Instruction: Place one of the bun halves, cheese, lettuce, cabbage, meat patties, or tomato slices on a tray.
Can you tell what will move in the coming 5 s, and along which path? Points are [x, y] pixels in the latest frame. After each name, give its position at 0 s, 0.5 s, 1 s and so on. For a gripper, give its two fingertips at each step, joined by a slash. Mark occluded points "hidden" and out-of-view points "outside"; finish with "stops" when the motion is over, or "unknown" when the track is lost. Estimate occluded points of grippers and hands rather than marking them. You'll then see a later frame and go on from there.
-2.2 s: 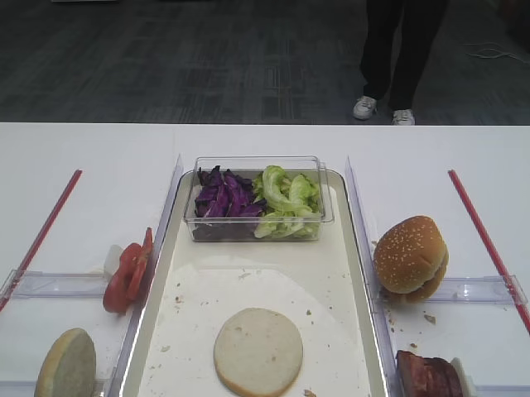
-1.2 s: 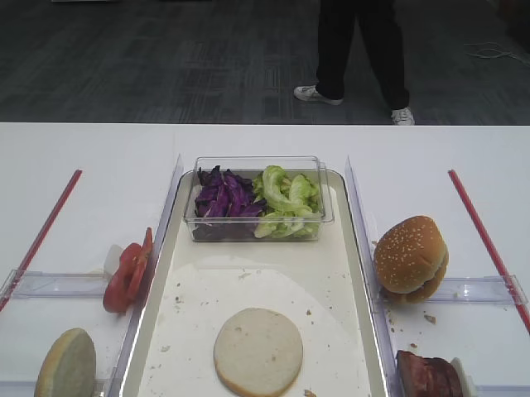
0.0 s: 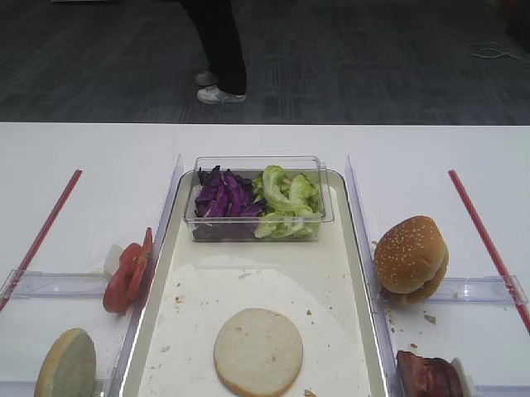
robot's right gripper: outside outside outside outside [518, 175]/outside [482, 149]/[521, 149] [459, 123]/[495, 123] [444, 128]/[476, 128] [362, 142]/[393, 139] [315, 158]/[346, 156] [264, 167]/[293, 165]

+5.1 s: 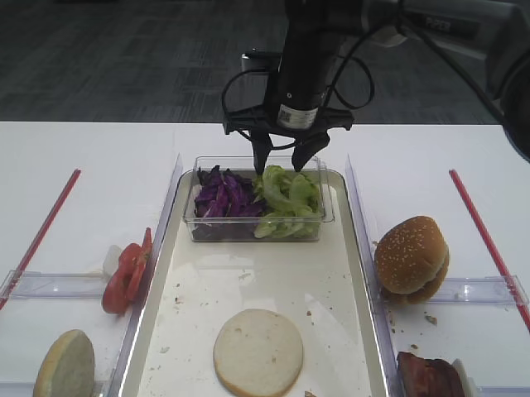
green lettuce leaf: [281, 191] [281, 192] [282, 194] [282, 192] [283, 176] [285, 174] [285, 188] [286, 201] [292, 225] [292, 272] [280, 307]
robot's right gripper: [263, 170]/[292, 168] [268, 186]/[292, 184] [269, 196]/[286, 195] [280, 195]/[281, 195] [278, 172]/[279, 172] [276, 144]/[277, 144] [286, 155]/[287, 155] [276, 181]/[277, 180] [287, 216]/[288, 215] [311, 252]/[312, 252] [272, 299]/[273, 299]

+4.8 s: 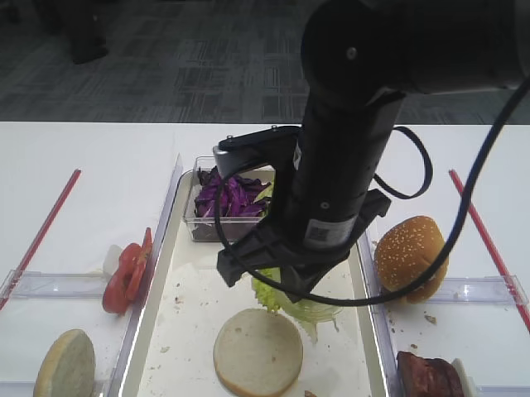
green lettuce leaf: [292, 299] [260, 318] [260, 334] [261, 341] [261, 344] [260, 340] stops
robot's right gripper: [292, 292]/[293, 291] [255, 306]/[256, 305] [252, 323]/[253, 323] [255, 339]/[256, 338] [240, 351]/[271, 329] [242, 363]/[281, 337] [224, 328]/[266, 302] [213, 308]/[255, 282] [262, 254]/[300, 241] [332, 207]/[368, 203] [413, 183]/[450, 182]

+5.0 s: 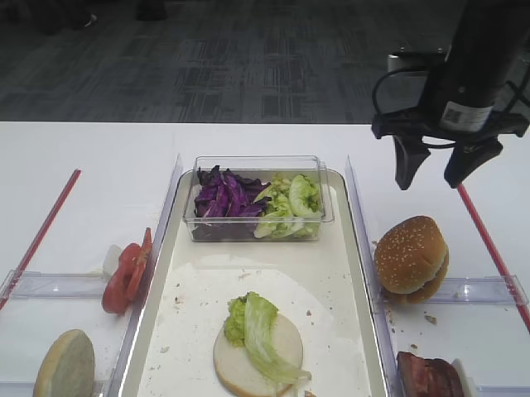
robot's right gripper: [406, 185]/[444, 183] [471, 175]/[510, 176] [476, 175]/[516, 176] [509, 220]/outside outside outside outside outside outside outside outside

